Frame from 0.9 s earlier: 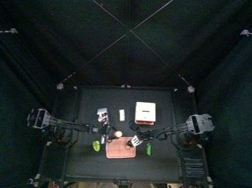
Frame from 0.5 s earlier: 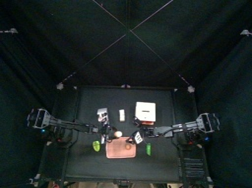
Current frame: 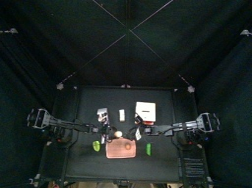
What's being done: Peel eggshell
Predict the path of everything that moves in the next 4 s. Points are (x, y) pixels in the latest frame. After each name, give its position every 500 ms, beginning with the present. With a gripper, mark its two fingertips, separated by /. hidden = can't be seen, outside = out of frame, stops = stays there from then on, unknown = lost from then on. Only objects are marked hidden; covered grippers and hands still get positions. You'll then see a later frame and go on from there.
right gripper: (123, 136)/(130, 140) (120, 135)/(127, 138) (118, 135)/(125, 138) (118, 135)/(124, 138) (118, 135)/(123, 138) (118, 135)/(122, 137) stops

